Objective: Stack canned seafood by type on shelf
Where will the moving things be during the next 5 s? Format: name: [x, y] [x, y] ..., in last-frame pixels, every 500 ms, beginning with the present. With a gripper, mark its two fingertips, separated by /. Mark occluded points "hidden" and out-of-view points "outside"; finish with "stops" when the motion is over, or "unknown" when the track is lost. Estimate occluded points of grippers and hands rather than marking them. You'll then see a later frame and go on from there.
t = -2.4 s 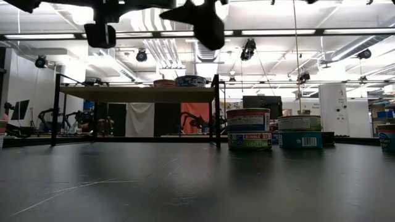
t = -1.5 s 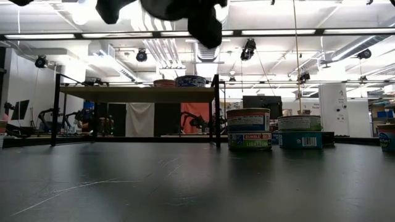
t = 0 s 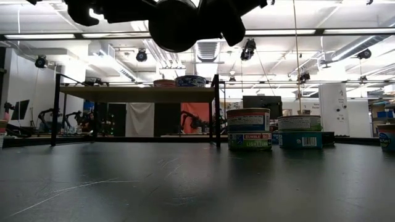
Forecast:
green and white seafood can: [174, 25] [147, 36] [120, 48] [100, 61] [100, 72] [102, 74] [102, 77] [102, 80] stops
left gripper: [164, 15]/[160, 5] [140, 28]/[140, 19] [115, 41]/[120, 32] [99, 57]/[105, 48] [100, 70]/[105, 61] [103, 68]/[107, 60] [111, 55]/[114, 49] [119, 41]/[122, 38] [112, 57]/[115, 55] [104, 74]/[106, 72] [98, 76]/[101, 75]
right gripper: [180, 22]/[186, 5] [195, 24]/[198, 12] [210, 26]/[210, 19] [221, 25]/[219, 21] [226, 23]/[225, 19] [227, 24]/[225, 21] [228, 26]/[226, 22] [229, 27]/[227, 23] [236, 20]/[233, 16] [240, 16]/[238, 12] [240, 17]/[238, 13]

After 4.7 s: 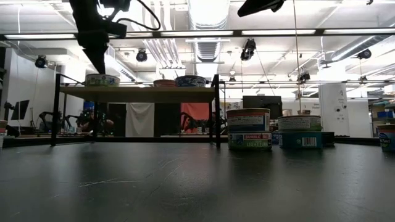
left gripper: [102, 76]/[105, 75] [96, 76]/[99, 75] [94, 77]/[98, 76] [99, 78]/[103, 77] [100, 78]/[103, 78] [102, 79]/[106, 78] [105, 82]/[109, 81] [106, 83]/[110, 82] [106, 83]/[110, 83] [109, 78]/[112, 77] [114, 70]/[116, 68]

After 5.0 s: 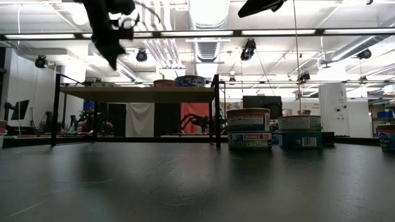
left gripper: [114, 70]/[116, 68] [106, 72]/[108, 70] [99, 84]/[102, 83] [101, 80]/[103, 78] [106, 73]/[109, 71] [127, 54]/[130, 51] [125, 42]/[128, 39] [122, 40]/[125, 36] [124, 47]/[127, 44] [124, 38]/[127, 35] [123, 27]/[126, 24]
right gripper: [240, 17]/[238, 13] [242, 20]/[239, 16] [242, 20]/[239, 16] [243, 23]/[240, 19] [246, 32]/[243, 28] [260, 63]/[257, 59] [287, 82]/[283, 78] [322, 94]/[318, 91] [365, 99]/[361, 96] [391, 100]/[387, 97] outside

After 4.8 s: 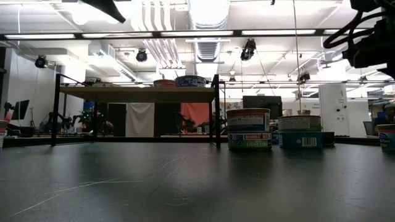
blue and orange Wild Planet can: [392, 138] [391, 138] [389, 139] [384, 139] [365, 139] [352, 139] [338, 140] [325, 141] [325, 141] [324, 140] [315, 135]
left gripper: [122, 23]/[125, 20] [124, 34]/[127, 30] [125, 44]/[128, 40] [127, 52]/[130, 49] [133, 54]/[136, 51] [186, 51]/[192, 46] [240, 48]/[247, 42] [294, 44]/[302, 38] [297, 94]/[320, 84] [296, 118]/[324, 111] [295, 132]/[319, 126]
right gripper: outside outside outside [377, 129]/[371, 127] [357, 120]/[352, 117] [354, 114]/[348, 111] [350, 108]/[344, 104] [347, 102]/[341, 98] [365, 119]/[359, 115] [364, 123]/[357, 119] [350, 119]/[344, 115]

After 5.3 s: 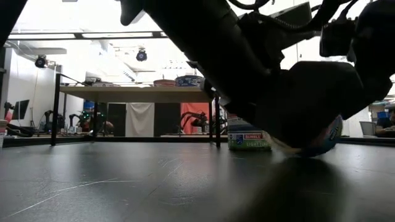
blue and orange Wild Planet can: [304, 128] [299, 125] [300, 124] [300, 121] [301, 118] [261, 68] [239, 55] [227, 46] [207, 23] [190, 1] [181, 0]
left gripper: [297, 147]/[317, 135] [298, 141]/[316, 136] [299, 136]/[317, 135] [283, 91]/[296, 87] [263, 35]/[271, 29] [207, 12]/[212, 7] [181, 20]/[185, 14] [167, 20]/[170, 14] [150, 10]/[152, 4] outside outside
right gripper: [344, 119]/[338, 115] [330, 111]/[328, 106] [314, 108]/[319, 103] [309, 109]/[317, 104] [308, 109]/[316, 105] [271, 49]/[280, 70] [248, 28]/[258, 66] [241, 22]/[243, 63] [228, 7]/[220, 49] [196, 2]/[204, 0] [183, 1]/[193, 0]

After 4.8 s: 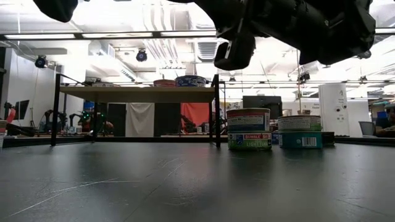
blue and orange Wild Planet can: [182, 0] [179, 0] [173, 2] [165, 2] [144, 2] [128, 7] [139, 2] [148, 1] [155, 1] [168, 3] [176, 32]
left gripper: outside outside outside [162, 2]/[158, 0] outside [127, 6]/[123, 0] outside outside outside [119, 12]/[121, 7] [96, 7]/[97, 3]
right gripper: [190, 0]/[197, 0] [173, 3]/[185, 0] [175, 10]/[185, 0] [174, 10]/[187, 0] [181, 24]/[207, 0] outside outside outside outside [176, 3]/[181, 0] [180, 32]/[185, 25]

